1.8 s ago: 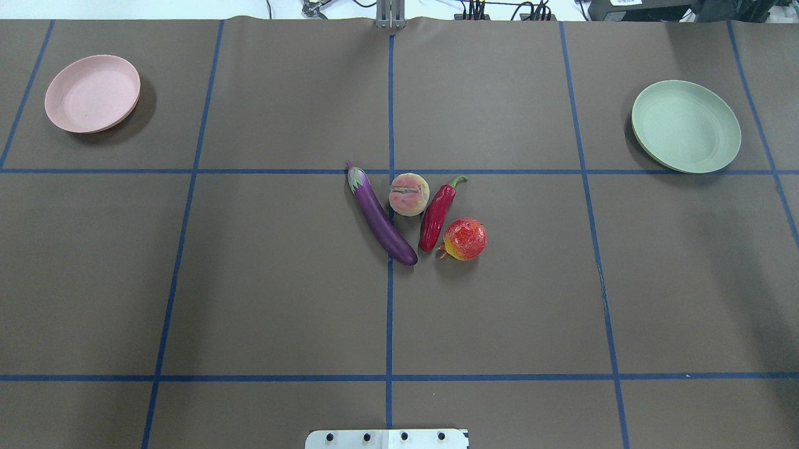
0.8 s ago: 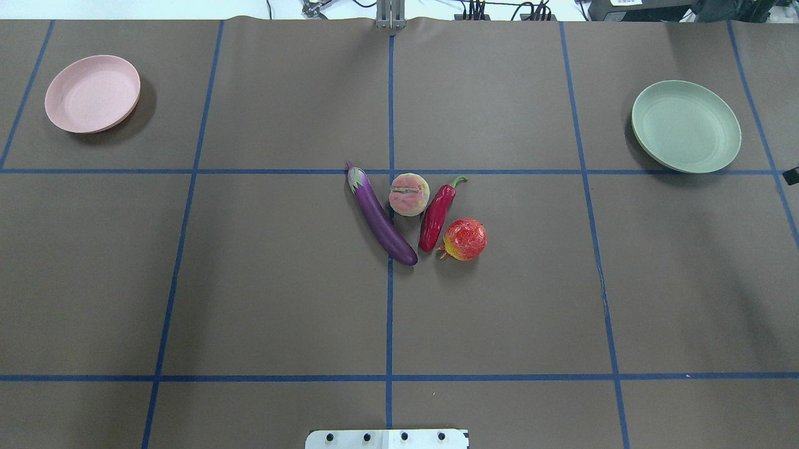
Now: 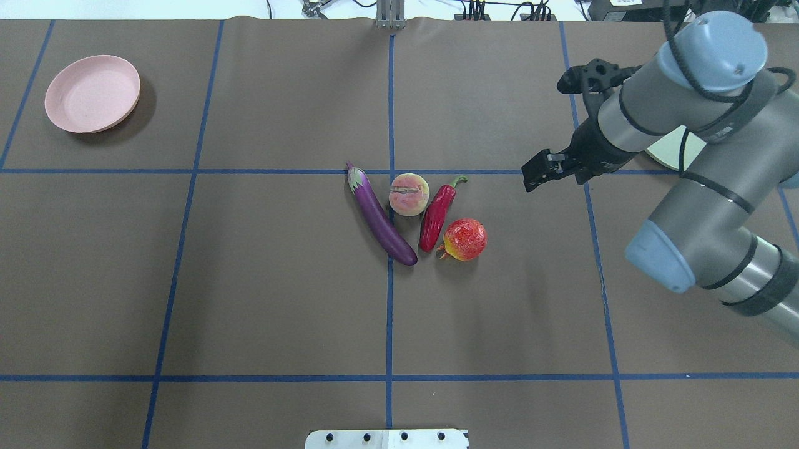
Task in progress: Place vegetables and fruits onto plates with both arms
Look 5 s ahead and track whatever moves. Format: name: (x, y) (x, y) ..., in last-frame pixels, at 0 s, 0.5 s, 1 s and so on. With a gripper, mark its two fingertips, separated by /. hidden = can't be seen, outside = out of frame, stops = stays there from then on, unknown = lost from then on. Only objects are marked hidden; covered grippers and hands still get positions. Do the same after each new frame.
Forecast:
red pomegranate: (464, 239) (464, 239) (464, 239) (464, 239) (484, 226) (545, 183) (606, 140) (654, 114) (672, 127) (689, 140) (695, 145)
robot's right gripper: (527, 187)/(574, 180) (451, 211)/(497, 204) (438, 228)/(483, 219) (443, 238)/(488, 227) (445, 245)/(487, 233) (467, 205)/(505, 193) (552, 142)/(586, 125) (655, 119)/(682, 102) (674, 126)/(705, 109) (588, 101)/(628, 99) (445, 133)/(490, 136)

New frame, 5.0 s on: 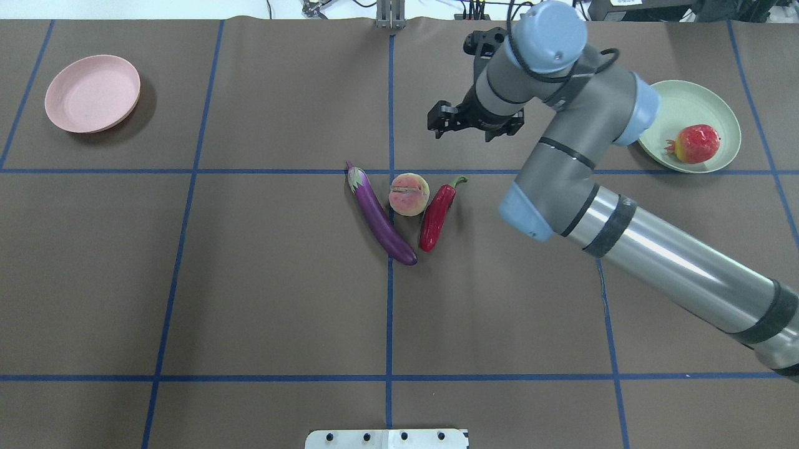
pink-yellow peach: (408, 195) (408, 195) (408, 195) (408, 195) (408, 188) (447, 148) (544, 110) (645, 91) (663, 116) (657, 126) (654, 115)
robot's right gripper: (440, 135)/(485, 138) (385, 167)/(431, 166) (387, 184)/(432, 179) (387, 196)/(431, 190) (391, 198)/(426, 192) (421, 155)/(457, 144) (527, 113)/(558, 94) (640, 101)/(665, 81) (670, 105)/(695, 86) (672, 105)/(702, 85) (697, 96)/(735, 82)

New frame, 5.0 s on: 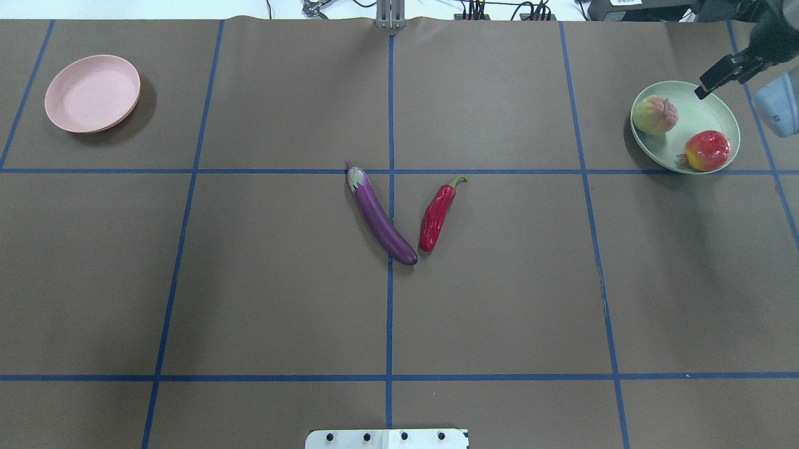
purple eggplant: (380, 218) (380, 218) (380, 218) (380, 218) (380, 218) (380, 218) (380, 218) (361, 202) (298, 146) (235, 90) (148, 68)
robot's left gripper: outside outside outside/(22, 157) (150, 165)/(197, 161) (282, 187)/(327, 177) (355, 209)/(398, 195) (361, 218)/(404, 206) (364, 216)/(391, 211) (342, 169)/(361, 168) (237, 90)/(257, 93) (125, 55)/(142, 62)
robot's right gripper: (702, 96)/(740, 82) (791, 113)/outside outside outside outside outside outside outside stops

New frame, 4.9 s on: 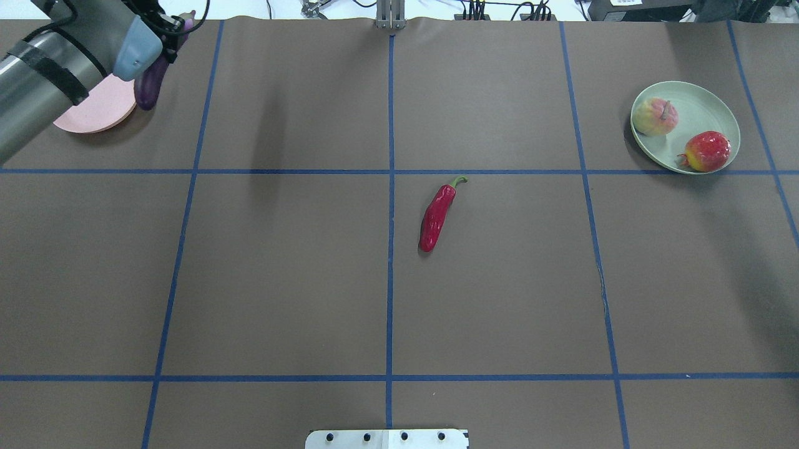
purple eggplant: (161, 64) (114, 79) (80, 89) stops
red chili pepper: (437, 215) (437, 215) (437, 215) (437, 215) (437, 215) (437, 215) (437, 215) (437, 215) (438, 214) (427, 198) (363, 140)
robot's left gripper: (153, 58)/(171, 64) (80, 67)/(96, 75) (66, 68)/(103, 85) (125, 61)/(169, 70) (277, 130)/(322, 131) (373, 193)/(418, 201) (414, 197)/(456, 206) (417, 201)/(456, 209) (421, 209)/(456, 216) (429, 198)/(444, 201) (360, 133)/(375, 136)

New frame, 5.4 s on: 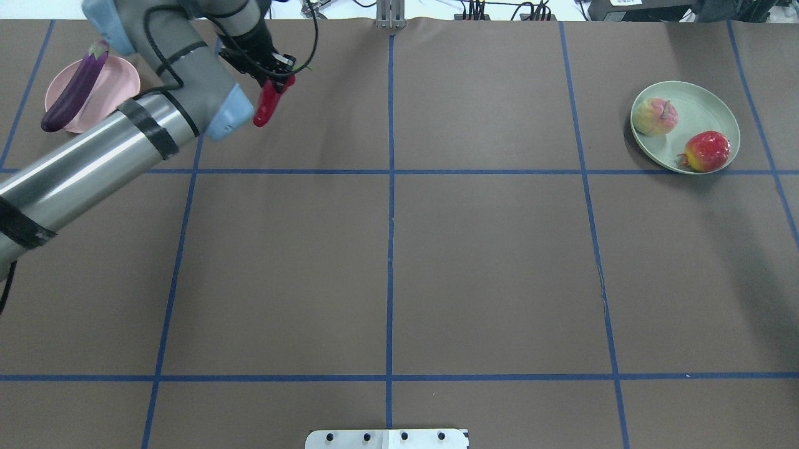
red chili pepper: (275, 94) (157, 68) (108, 82) (96, 102) stops
robot's left gripper: (268, 88)/(281, 92) (152, 63)/(165, 68) (93, 74)/(106, 80) (70, 81)/(94, 91) (56, 53)/(99, 67) (2, 54)/(45, 66) outside outside outside outside outside

